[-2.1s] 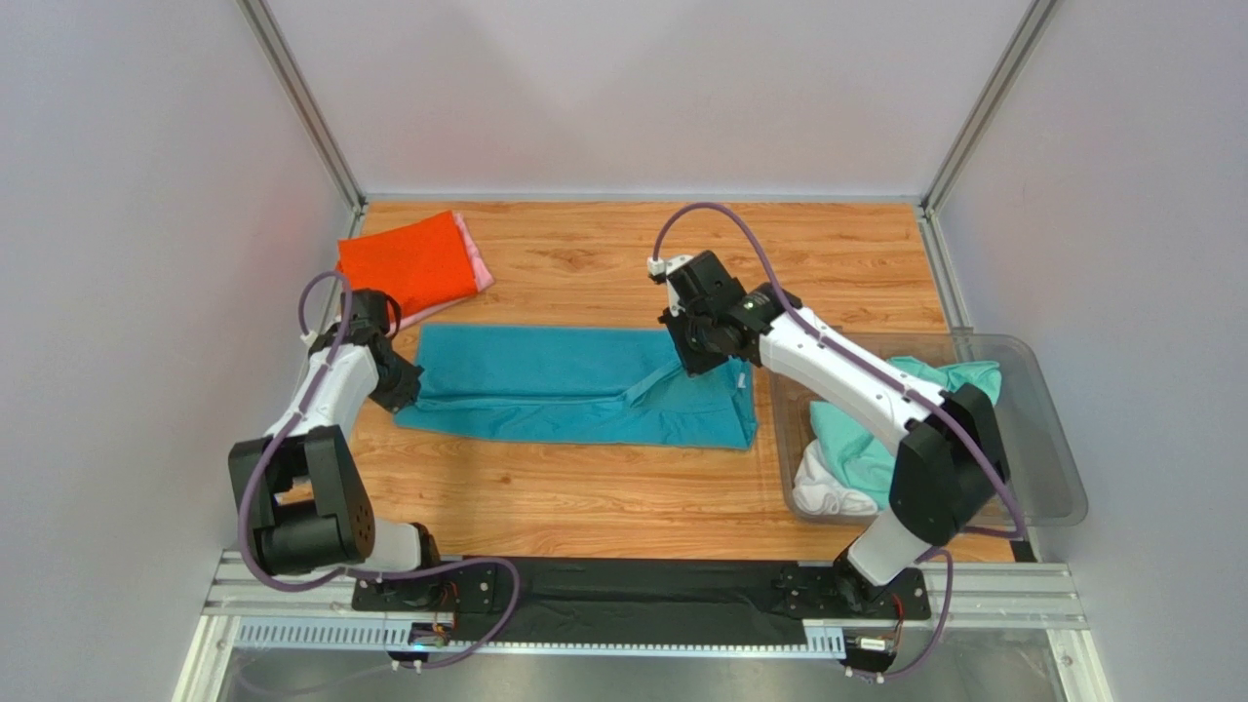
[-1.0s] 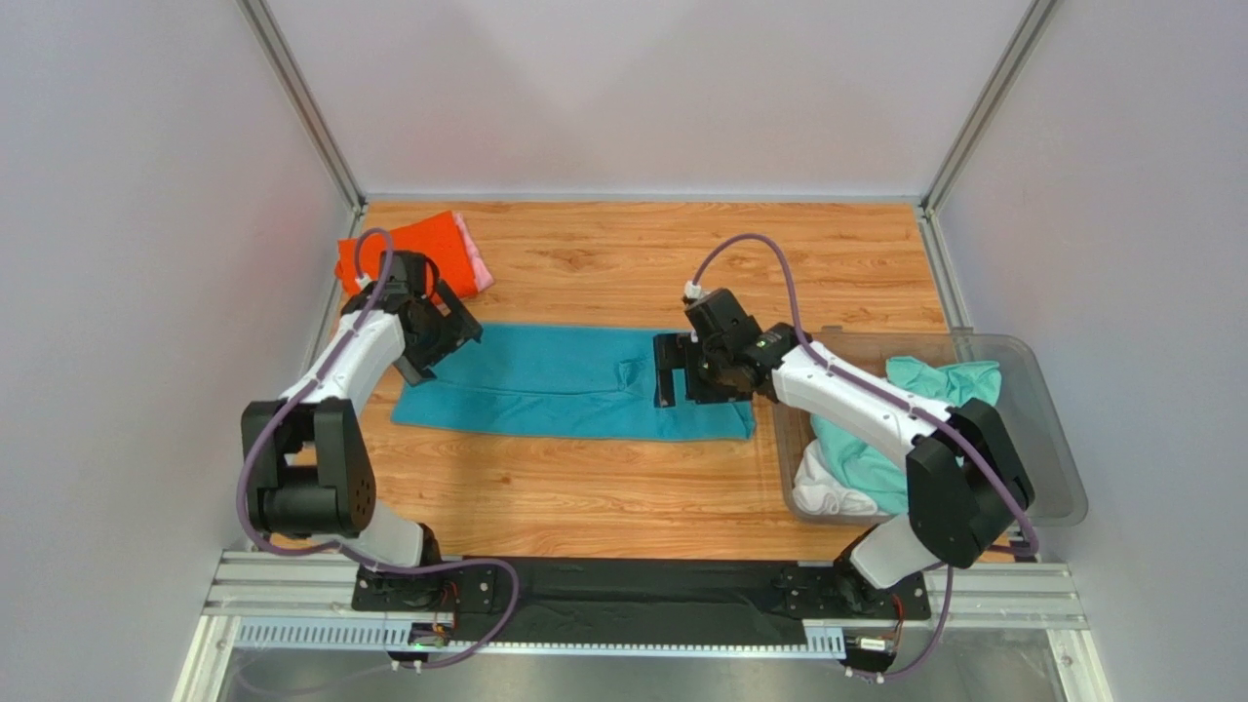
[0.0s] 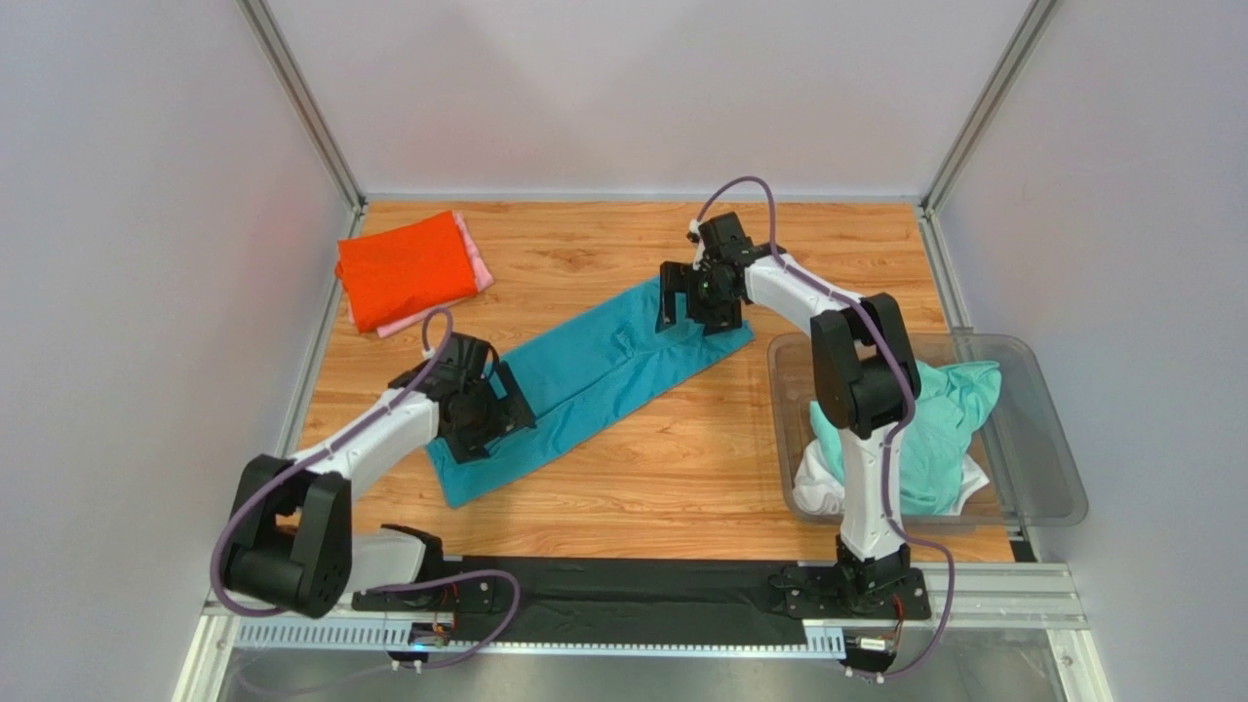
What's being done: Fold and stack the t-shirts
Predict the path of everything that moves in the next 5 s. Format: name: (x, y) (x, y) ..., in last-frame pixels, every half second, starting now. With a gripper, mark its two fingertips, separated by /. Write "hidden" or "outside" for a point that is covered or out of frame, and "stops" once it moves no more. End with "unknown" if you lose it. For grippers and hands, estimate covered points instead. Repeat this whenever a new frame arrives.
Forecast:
teal t-shirt: (589, 386) (589, 396) (608, 405) (608, 404) (608, 404) (608, 404) (608, 404) (608, 405) (608, 418) (608, 409) (611, 376)
robot's left gripper: (490, 453)/(534, 426) (547, 493)/(591, 466) (627, 502)/(675, 483) (613, 487)/(667, 477) (495, 539)/(548, 529) (509, 545)/(542, 539) (540, 537)/(540, 537) (546, 539)/(546, 539) (545, 551)/(545, 551) (546, 550)/(546, 550) (556, 466)/(556, 466)
robot's right gripper: (660, 329)/(704, 332) (632, 307)/(673, 307) (612, 287)/(650, 282) (615, 271)/(654, 264) (643, 367)/(694, 352) (635, 492)/(687, 467) (635, 542)/(685, 514) (642, 562)/(673, 547) (652, 566)/(655, 565) (658, 560)/(659, 559) (648, 470)/(648, 470)

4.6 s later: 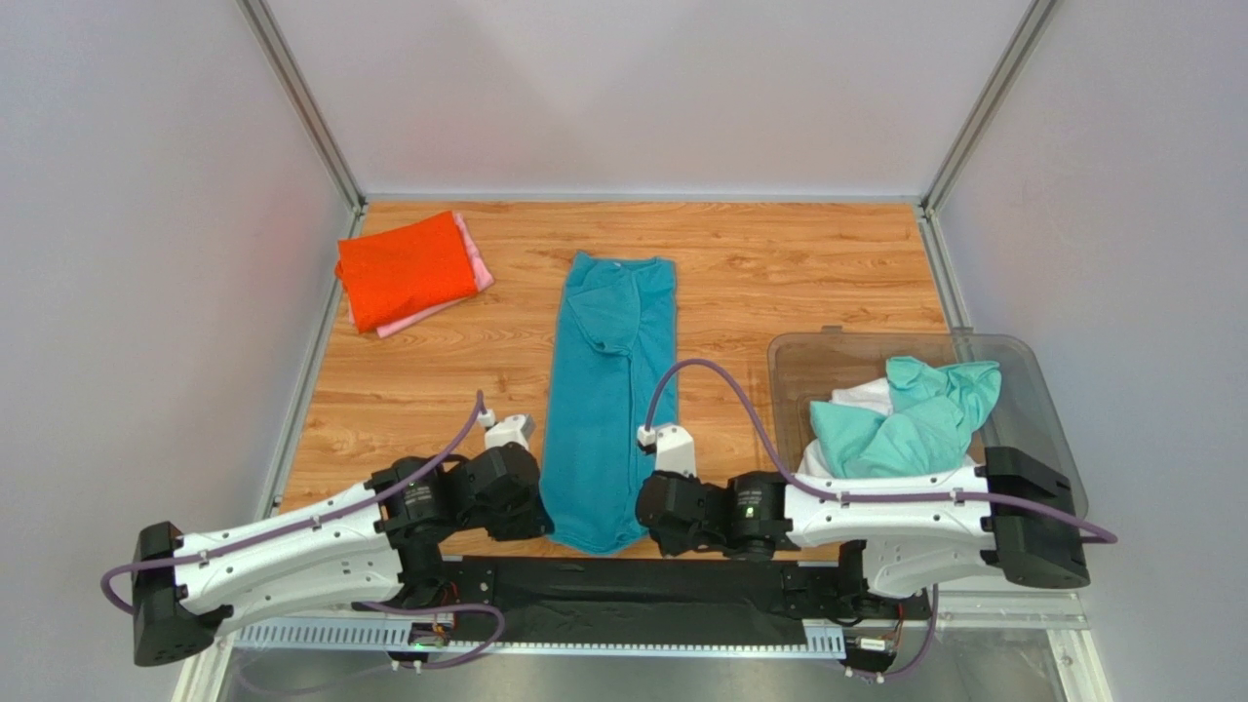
teal t-shirt: (608, 404) (612, 365) (614, 359) (614, 357) (612, 353) (612, 353) (612, 353) (606, 370) (599, 392) stops
robot's left gripper: (552, 526)/(552, 526) (556, 436)/(556, 436) (560, 382)/(560, 382) (562, 363)/(562, 363) (563, 360)/(565, 360) (538, 346)/(587, 331) (562, 414)/(605, 398) (559, 422)/(602, 406) (538, 449)/(583, 436) (549, 411)/(596, 399) (534, 378)/(581, 363)
robot's right gripper: (654, 531)/(655, 531) (651, 438)/(651, 438) (661, 394)/(661, 394) (655, 373)/(656, 372) (655, 364)/(658, 363) (627, 355)/(677, 352) (603, 365)/(649, 365) (609, 354)/(654, 357) (617, 381)/(664, 377) (662, 419)/(711, 418) (672, 429)/(722, 426)

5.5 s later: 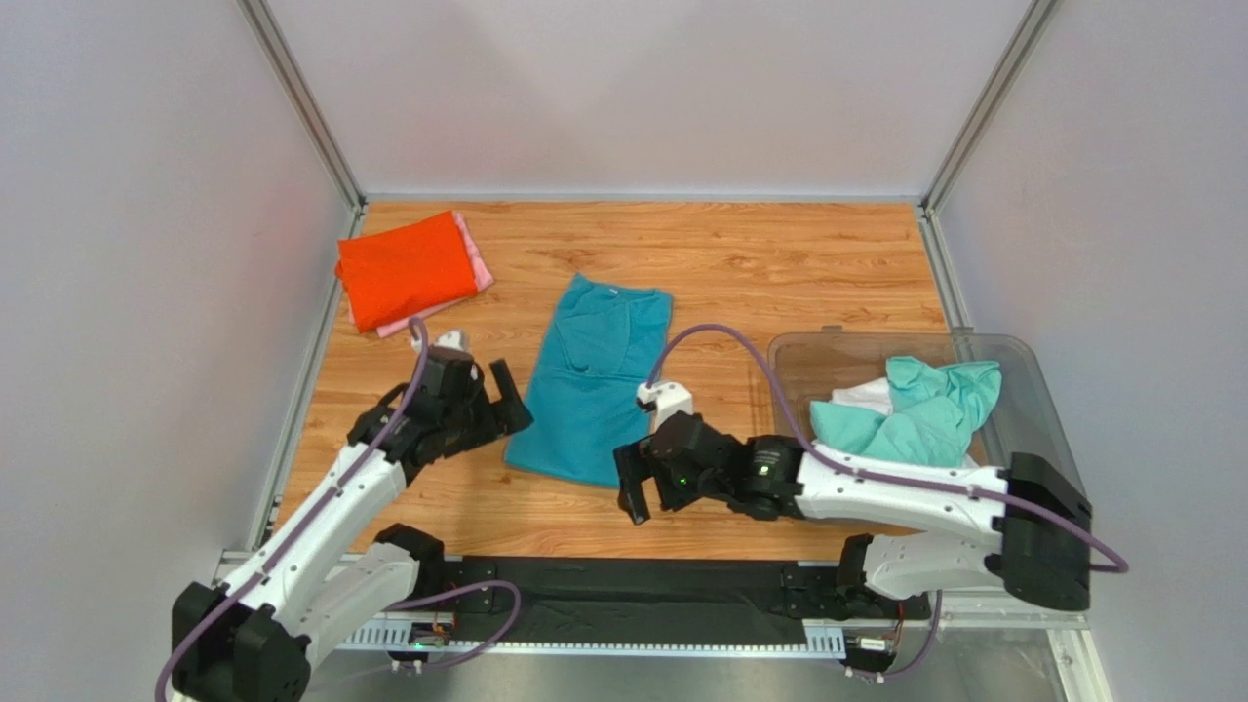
teal t-shirt: (595, 384) (595, 384) (595, 384) (595, 384) (595, 384) (588, 390) (566, 409) (563, 415) (561, 427) (546, 463) (544, 450)
robot's left gripper: (482, 436)/(530, 417) (494, 475)/(514, 466) (502, 473)/(515, 467) (502, 465)/(516, 458) (510, 463)/(516, 460) (508, 457)/(508, 457) (492, 467)/(492, 467) (490, 474)/(490, 474) (479, 473)/(479, 473) (456, 451)/(456, 451) (481, 404)/(481, 404)
robot's right gripper: (621, 501)/(670, 476) (604, 508)/(648, 482) (614, 499)/(649, 479) (619, 496)/(647, 481) (625, 495)/(635, 489) (618, 508)/(618, 508) (591, 545)/(595, 542) (590, 531)/(609, 518) (590, 545)/(590, 545) (564, 560)/(564, 560) (598, 485)/(598, 485)

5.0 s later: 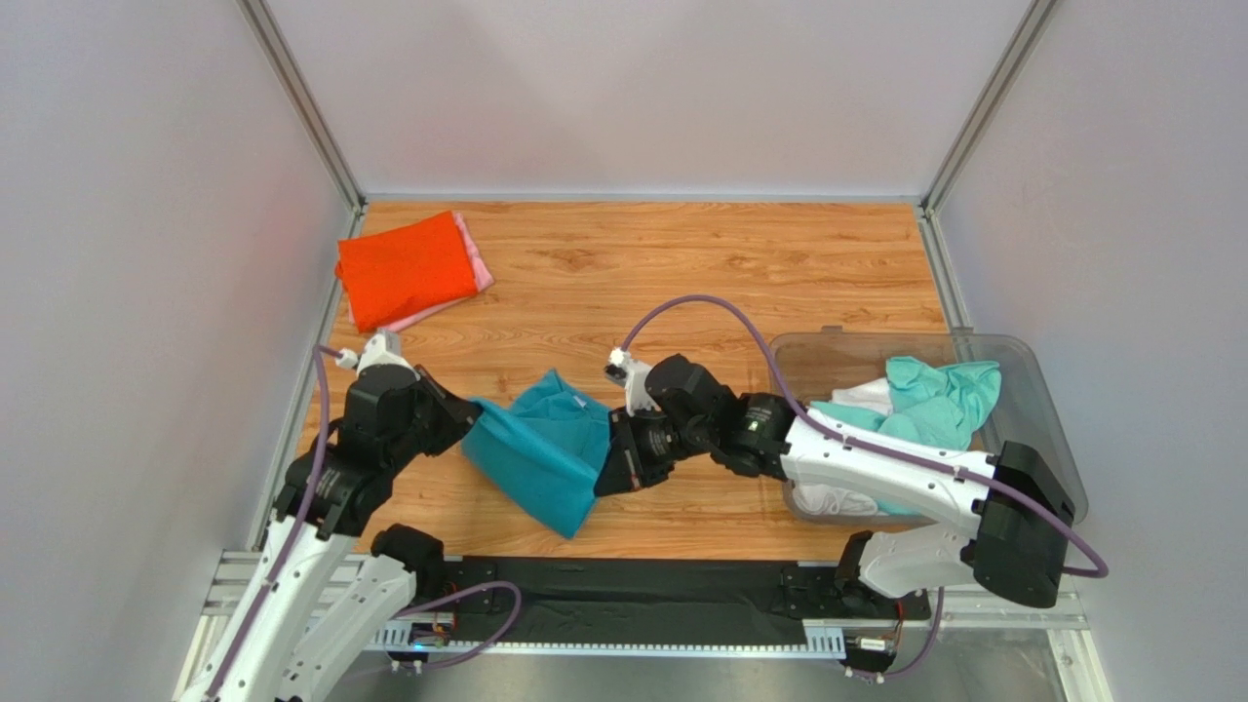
teal t-shirt: (544, 450) (554, 439) (559, 427) (560, 425) (563, 421) (573, 414) (605, 409) (616, 408) (616, 408) (620, 406) (615, 395)
robot's left gripper: (479, 406)/(479, 406) (506, 372)/(506, 372) (527, 357)/(532, 355) (507, 348)/(554, 328) (472, 397)/(515, 382) (449, 415)/(494, 395) (455, 422)/(500, 400) (500, 430)/(543, 413) (530, 410)/(567, 394) (547, 411)/(580, 399) (589, 398)/(593, 397)
robot's right gripper: (595, 491)/(595, 491) (625, 432)/(625, 432) (631, 405)/(634, 406) (609, 388)/(653, 388) (569, 424)/(613, 416) (587, 402)/(632, 393) (625, 407)/(655, 370) (623, 367)/(663, 328) (675, 390)/(725, 374) (704, 401)/(752, 394) (704, 413)/(751, 406)

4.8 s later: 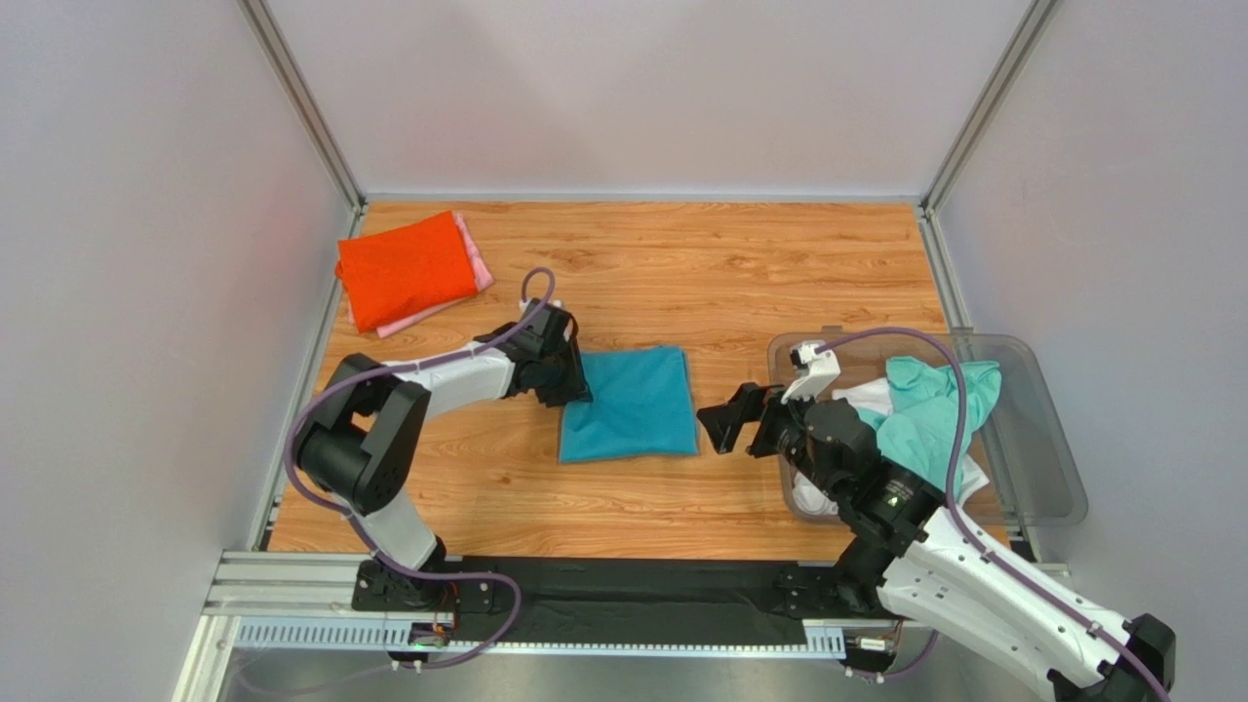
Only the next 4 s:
teal t-shirt: (628, 404) (586, 376) (533, 322) (476, 242) (448, 201) (430, 233) (413, 254) (405, 263) (404, 263)
robot's left gripper: (580, 402)/(592, 398) (561, 379)/(561, 379) (492, 294)/(492, 294) (461, 216)/(461, 216) (437, 180)/(437, 180) (392, 215)/(392, 215) (346, 259)/(394, 254) (389, 240)/(439, 219) (472, 331)/(524, 315)

